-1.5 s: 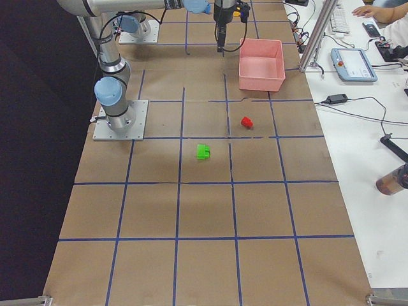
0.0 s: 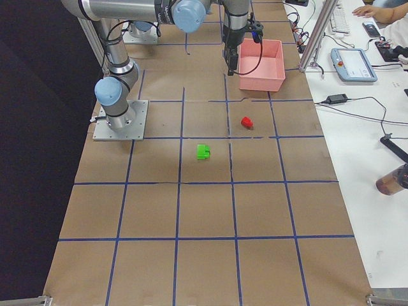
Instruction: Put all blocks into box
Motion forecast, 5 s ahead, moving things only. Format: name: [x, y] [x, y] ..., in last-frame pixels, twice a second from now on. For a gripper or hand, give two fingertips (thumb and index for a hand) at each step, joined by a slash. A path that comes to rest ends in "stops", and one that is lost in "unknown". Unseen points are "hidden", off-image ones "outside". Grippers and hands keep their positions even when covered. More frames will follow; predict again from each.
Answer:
green block: [203, 152] [203, 152] [203, 152] [203, 152] [203, 152] [203, 152] [203, 151] [210, 150] [224, 144] [237, 113] [249, 82]
blue block: hidden hidden [204, 8] [204, 8] [210, 3] [223, 4] [242, 10] [257, 23] [266, 42] hidden hidden
robot's left gripper: outside outside [212, 4]/[205, 8] [208, 9]/[205, 11] [213, 5]/[210, 7] [229, 1]/[225, 2] [248, 7]/[243, 9] [264, 31]/[259, 32] [270, 42]/[263, 44] [270, 26]/[258, 30] [256, 4]/[245, 6]
robot's right gripper: [228, 70]/[231, 85] [222, 103]/[224, 121] [217, 127]/[216, 145] [211, 136]/[209, 153] [207, 141]/[206, 157] [205, 143]/[205, 159] [204, 144]/[204, 158] [207, 146]/[207, 158] [226, 142]/[226, 154] [246, 115]/[247, 127] [258, 78]/[260, 89]

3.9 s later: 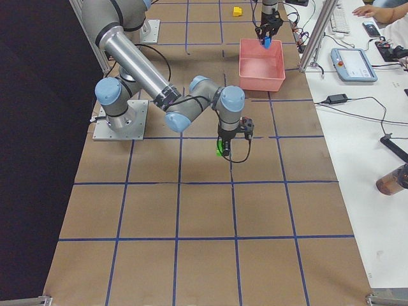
green block: [222, 148] [235, 117] [248, 85] [258, 62] [259, 65] [260, 67] [257, 72] [256, 73] [256, 73] hidden hidden
blue block: [266, 42] hidden hidden hidden hidden [258, 62] [258, 62] [258, 62] [258, 62] hidden hidden
yellow block: [237, 11] hidden hidden hidden hidden [237, 11] [237, 11] hidden hidden [260, 12] [260, 24]
robot's left gripper: [270, 42]/[264, 44] [271, 30]/[259, 33] [258, 6]/[246, 8] [247, 0]/outside [246, 4]/[234, 3] [242, 10]/[230, 9] [241, 12]/[232, 12] [241, 12]/[238, 12] [246, 9]/[244, 9] [258, 12]/[255, 12] [268, 33]/[265, 33]
robot's right gripper: [223, 144]/[223, 156] [244, 118]/[245, 131] [257, 82]/[259, 93] [260, 54]/[261, 63] [261, 60]/[262, 68] [260, 63]/[260, 72] [260, 55]/[260, 67] [258, 47]/[258, 58] [266, 66]/[264, 79] [265, 94]/[260, 106] [265, 110]/[256, 120]

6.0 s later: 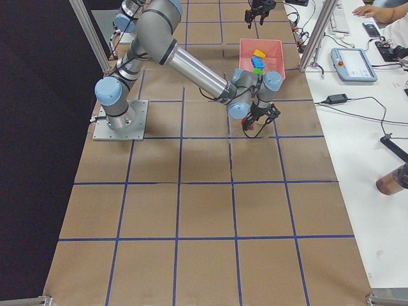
red block: [247, 122] [247, 121] [250, 117] [257, 105] [258, 90] [259, 75] [260, 62] hidden hidden hidden hidden
human hand: [360, 8]/[352, 12] [360, 8]/[352, 12] [361, 10]/[354, 14] [365, 15]/[359, 18] stops
robot's left gripper: [259, 22]/[249, 26] outside/[236, 5] outside outside outside stops
robot's right gripper: [256, 121]/[245, 130] [253, 122]/[248, 127] [254, 121]/[251, 124] [269, 99]/[266, 103] [273, 61]/[271, 65] [268, 52]/[267, 56] [265, 61]/[264, 66] [265, 61]/[263, 73] [264, 55]/[263, 67] [250, 57]/[249, 69] [232, 45]/[232, 58]

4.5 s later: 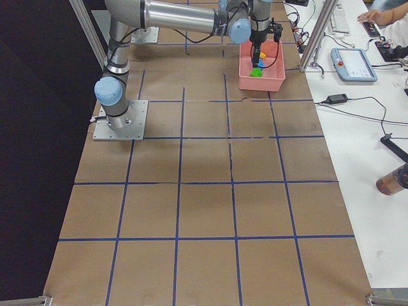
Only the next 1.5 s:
robot's right gripper: [252, 57]/[251, 69] [234, 47]/[233, 59] [225, 37]/[226, 50] [226, 40]/[226, 53]

